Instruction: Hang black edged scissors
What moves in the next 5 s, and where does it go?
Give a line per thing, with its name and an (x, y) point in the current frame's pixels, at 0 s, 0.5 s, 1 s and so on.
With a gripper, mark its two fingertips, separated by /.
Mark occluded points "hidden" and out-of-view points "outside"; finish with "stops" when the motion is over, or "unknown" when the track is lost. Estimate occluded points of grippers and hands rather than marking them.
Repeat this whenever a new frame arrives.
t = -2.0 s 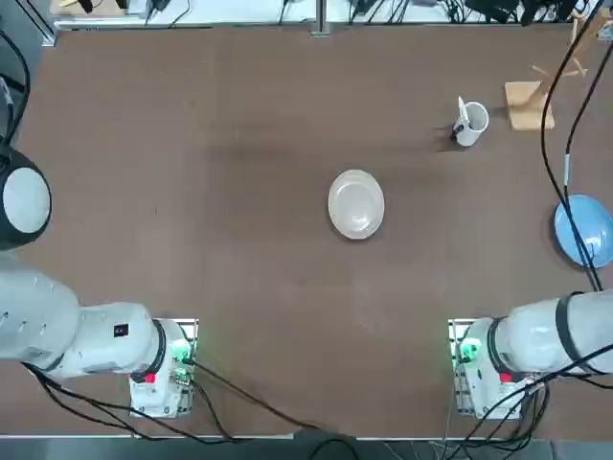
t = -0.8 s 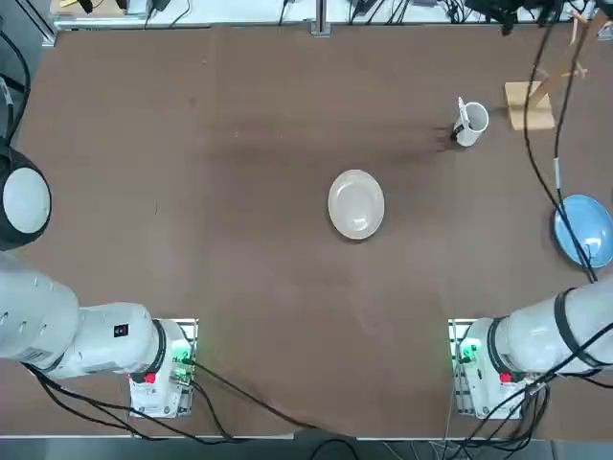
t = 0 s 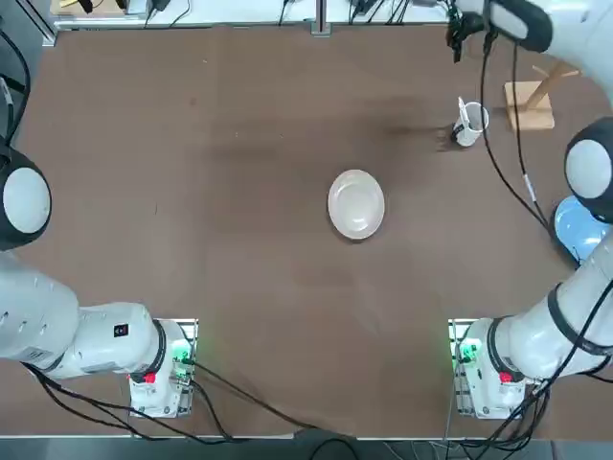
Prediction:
white-handled scissors with black blades: (466, 118) (466, 118) (466, 118) (466, 118) (466, 118) (466, 118) (466, 118) (465, 116) (465, 103) (470, 68) (494, 42)
right gripper: (456, 62)/(487, 55) (441, 90)/(468, 84) (445, 113)/(471, 106) (454, 120)/(477, 113) (454, 121)/(475, 116) (454, 123)/(474, 119) (455, 122)/(472, 121) (457, 114)/(466, 113) (458, 95)/(465, 95) (467, 57)/(475, 57) (498, 28)/(506, 29)

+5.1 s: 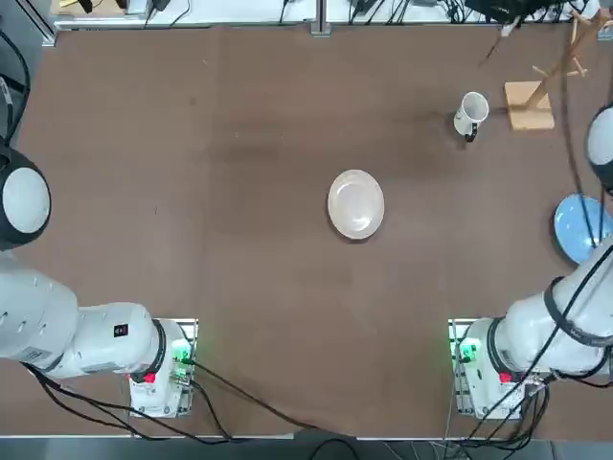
white-handled scissors with black blades: (501, 37) (551, 32) (551, 31) (555, 31) (552, 30) (545, 30) (545, 35) (551, 39) (557, 43) (562, 46) (564, 48)
right gripper: (508, 22)/(515, 23) (564, 21)/(571, 25) (565, 20)/(571, 24) (569, 19)/(576, 25) (567, 19)/(574, 25) (561, 20)/(567, 26) (560, 26)/(567, 32) (566, 30)/(573, 36) (572, 34)/(579, 40) (577, 37)/(584, 44) (579, 39)/(586, 46)

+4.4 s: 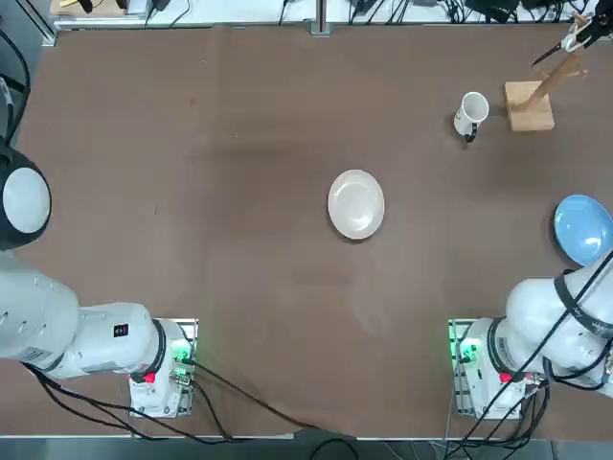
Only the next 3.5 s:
white-handled scissors with black blades: (561, 46) (563, 48) (565, 50) (571, 54) stops
right gripper: (577, 36)/(583, 43) (579, 38)/(585, 45) (580, 40)/(587, 47) (577, 34)/(595, 50) (577, 30)/(598, 48) outside outside outside

